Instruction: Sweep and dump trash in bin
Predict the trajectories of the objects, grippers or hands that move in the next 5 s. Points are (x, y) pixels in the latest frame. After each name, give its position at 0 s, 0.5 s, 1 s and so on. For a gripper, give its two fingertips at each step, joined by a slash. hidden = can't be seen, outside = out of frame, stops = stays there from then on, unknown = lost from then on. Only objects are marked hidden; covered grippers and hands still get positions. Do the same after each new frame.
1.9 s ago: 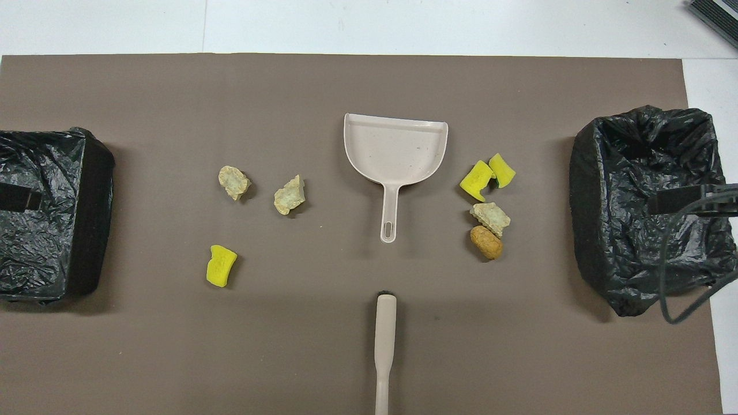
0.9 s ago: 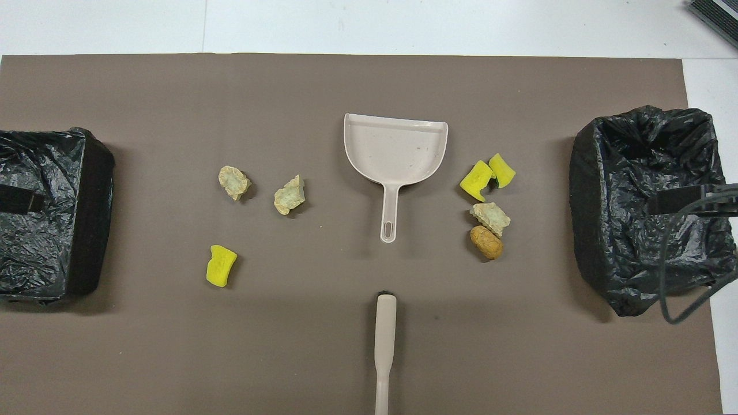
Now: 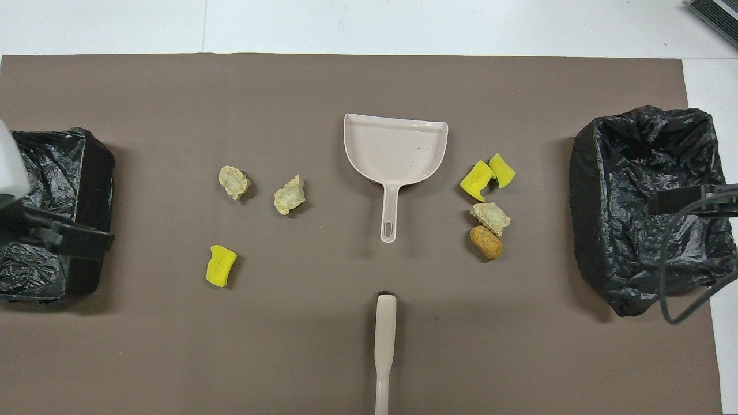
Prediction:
beige hand brush: (384, 357) (384, 357) (384, 357) (384, 357) (384, 357) (384, 357) (384, 357) (383, 358) (325, 324) (263, 310) (226, 305)
robot's left gripper: (104, 240)/(36, 217) (227, 320)/(164, 297) (336, 369)/(279, 354) (377, 411)/(325, 396) (405, 406)/(360, 394) (398, 411)/(364, 403) (393, 413)/(371, 408) (384, 413)/(371, 410) (336, 375)/(322, 374) (274, 357)/(259, 359) (239, 347)/(225, 352)
robot's right gripper: (721, 207)/(654, 205) (714, 212)/(648, 211) (703, 218)/(640, 217) (698, 221)/(636, 221) (698, 222)/(635, 221) (698, 222)/(635, 222) (697, 222)/(635, 222) (696, 222)/(633, 222) (635, 212)/(573, 208) (482, 190)/(433, 180) (420, 196)/(377, 187)

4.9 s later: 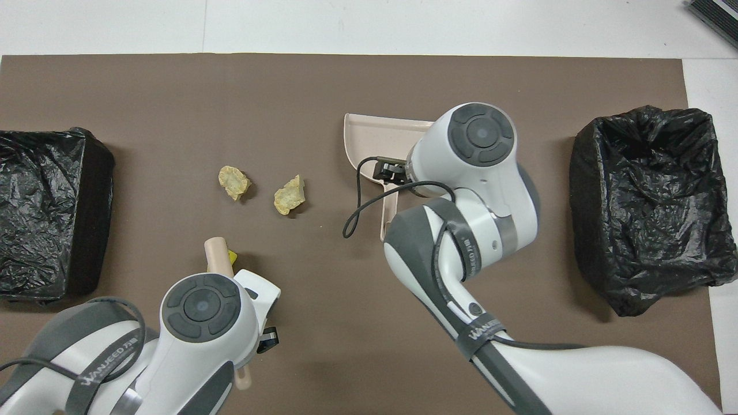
beige dustpan: (394, 161) (394, 161) (395, 162) (396, 169) (384, 191) (369, 218) (361, 220) stops
beige hand brush: (228, 308) (218, 293) (214, 277) (225, 256) (205, 237) (198, 221) (221, 218) (269, 231) (322, 243) (293, 234) (269, 233)
beige oval bread piece: (234, 182) (234, 182) (234, 182) (234, 182) (234, 182) (237, 183) (251, 189) (299, 206) (364, 229) stops
beige jagged bread piece: (289, 196) (289, 196) (289, 196) (289, 196) (289, 196) (289, 196) (292, 197) (323, 201) (367, 202) (361, 203) (359, 203)
yellow sponge piece: (220, 265) (226, 257) (236, 246) (253, 230) (253, 229) (253, 229) (256, 232) (281, 247) (306, 226) (312, 222) (310, 219)
robot's left gripper: (246, 351)/(231, 355) (223, 333)/(210, 340) (243, 306)/(231, 313) (249, 294)/(237, 298) (222, 278)/(209, 282) (207, 258)/(194, 259) (219, 259)/(207, 259) (265, 274)/(254, 271) (317, 289)/(306, 285) (302, 283)/(289, 282) (269, 278)/(256, 277)
robot's right gripper: (430, 191)/(387, 181) (417, 209)/(376, 202) (402, 209)/(387, 206) (411, 209)/(396, 210) (444, 224)/(434, 237) (426, 232)/(421, 246) (413, 240)/(406, 253) stops

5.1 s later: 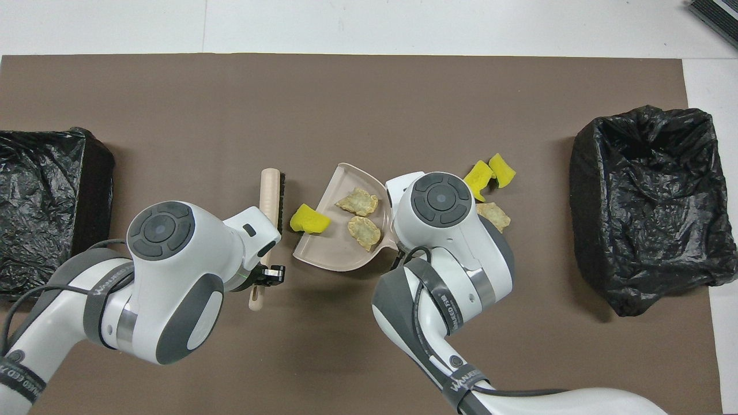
beige dustpan: (357, 222) (357, 222) (357, 222) (360, 219) (387, 203) (480, 187) (606, 186) (715, 208) (724, 214) (719, 205) (634, 172)
beige hand brush: (266, 234) (295, 254) (294, 258) (286, 276) (302, 315) (339, 355) (364, 381) stops
beige oval bread piece: (364, 233) (366, 233) (369, 226) (372, 221) (402, 206) (497, 192) (621, 190) (725, 206) (663, 228) (669, 216) hidden
beige jagged bread piece: (359, 203) (359, 202) (359, 194) (362, 189) (392, 171) (485, 152) (605, 148) (703, 168) (621, 192) (616, 183) (616, 183)
yellow sponge piece: (309, 219) (331, 223) (338, 220) (342, 216) (371, 200) (462, 184) (582, 183) (690, 209) (645, 237) (669, 241) (667, 240)
robot's left gripper: (267, 278)/(255, 278) (284, 295)/(272, 292) (296, 303)/(283, 299) (287, 319)/(273, 319) (309, 360)/(296, 362) outside outside outside (396, 404)/(351, 410) (325, 278)/(271, 273) (196, 214)/(134, 202)
robot's right gripper: (412, 240)/(406, 253) (412, 240)/(406, 254) (412, 241)/(406, 254) (412, 240)/(406, 254) (443, 223)/(436, 237) (551, 209)/(543, 225) (708, 215)/(700, 231) outside outside outside outside

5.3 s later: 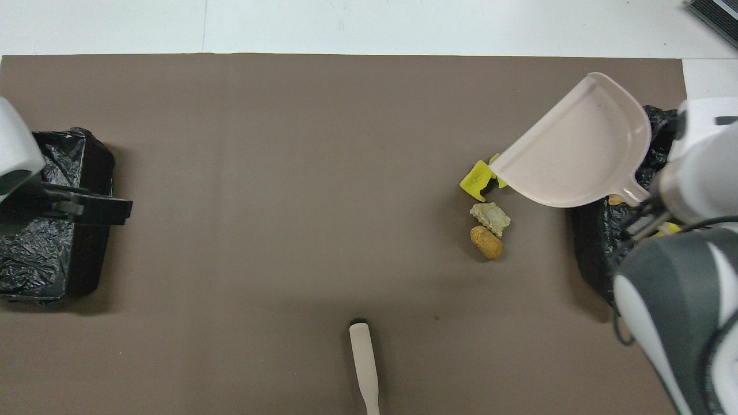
beige dustpan: (583, 152) (460, 148) (382, 157) (355, 171) stops
beige hand brush: (368, 384) (368, 384) (368, 384) (368, 384) (368, 384) (368, 384) (368, 384) (368, 384) (368, 384) (370, 383) (380, 374)
robot's left gripper: (119, 207)/(50, 192) (67, 203)/outside (65, 205)/outside (63, 205)/outside (63, 205)/outside (63, 205)/outside (63, 205)/outside (57, 219)/outside (164, 192)/(97, 174) (282, 192)/(228, 176) (374, 222)/(327, 214)
robot's right gripper: (647, 198)/(629, 211) (467, 199)/(450, 201) (386, 206)/(371, 206) (371, 221)/(356, 222) (386, 217)/(346, 223) (425, 231)/(377, 236) (397, 337)/(348, 346) (402, 414)/outside (400, 414)/outside outside outside

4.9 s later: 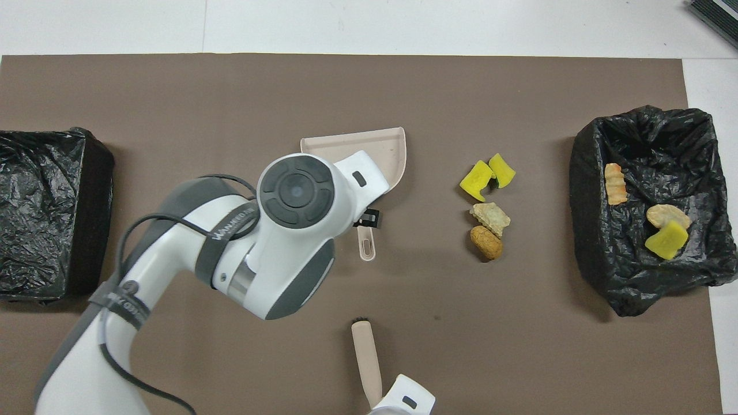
beige dustpan: (355, 175) (355, 175) (355, 175) (363, 168) (364, 175) (362, 195) (366, 215) (368, 226) (367, 230) stops
beige hand brush: (371, 383) (417, 341) (497, 272) (561, 211) (581, 183) (549, 194) (554, 181) (561, 182) (522, 200) (464, 222) (416, 243)
notched yellow sponge piece: (476, 180) (476, 180) (476, 180) (476, 180) (476, 180) (476, 180) (476, 180) (476, 180) (460, 187) (428, 202) (350, 236)
small yellow-green sponge piece: (502, 171) (502, 171) (502, 171) (502, 171) (502, 171) (502, 171) (502, 171) (502, 171) (480, 178) (443, 190) (386, 211)
pale bread chunk: (490, 218) (490, 218) (490, 218) (490, 218) (490, 218) (490, 218) (490, 218) (490, 218) (477, 225) (462, 234) hidden
robot's left gripper: (362, 216)/(314, 207) (384, 230)/(340, 225) (381, 231)/(344, 228) (366, 223)/(351, 221) (340, 229)/(327, 221) (318, 236)/(308, 224) (310, 244)/(305, 230) (307, 245)/(304, 230) (303, 251)/(300, 236) stops
robot's right gripper: outside (429, 382)/(416, 384) (507, 306)/(493, 305) (573, 250)/(558, 250) (597, 214)/(582, 216) (564, 226)/(551, 227) (541, 221)/(528, 221) (586, 219)/(571, 221) (550, 230)/(537, 232) (473, 253)/(462, 256) (424, 269)/(413, 271)

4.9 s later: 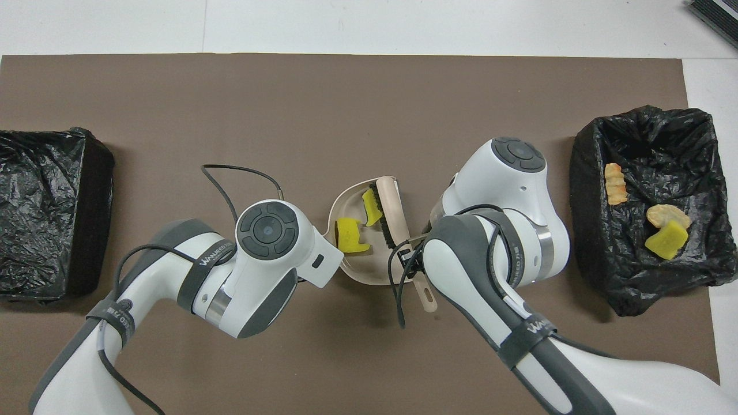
beige hand brush: (404, 240) (467, 257) (508, 267) (461, 248) (470, 240) (491, 259) (463, 265) (420, 263) (431, 252) (421, 273) (395, 300)
notched yellow sponge piece: (351, 236) (349, 237) (348, 237) (347, 239) (346, 240) (346, 240) (343, 238) (340, 235) (339, 234) stops
small yellow-green sponge piece: (372, 207) (443, 224) (486, 230) (439, 213) (438, 213) (459, 209) (439, 206) (402, 193) (411, 184) (408, 201) (389, 209)
pale bread chunk: hidden hidden (454, 251) (426, 249) (418, 248) (419, 248) (401, 246) (363, 242) (362, 242) (359, 241) (352, 239)
brown nugget: hidden hidden (476, 256) (449, 251) (442, 248) (443, 248) (424, 250) (387, 254) (388, 250) (382, 253) (365, 258)
robot's right gripper: (421, 270)/(411, 273) (497, 283)/(483, 285) (529, 311)/(516, 312) (469, 287)/(457, 287) (477, 272)/(465, 273) (509, 300)/(496, 302) (482, 298)/(470, 300) (416, 299)/(404, 300) (453, 284)/(440, 286) (430, 314)/(418, 317) (386, 345)/(373, 346)

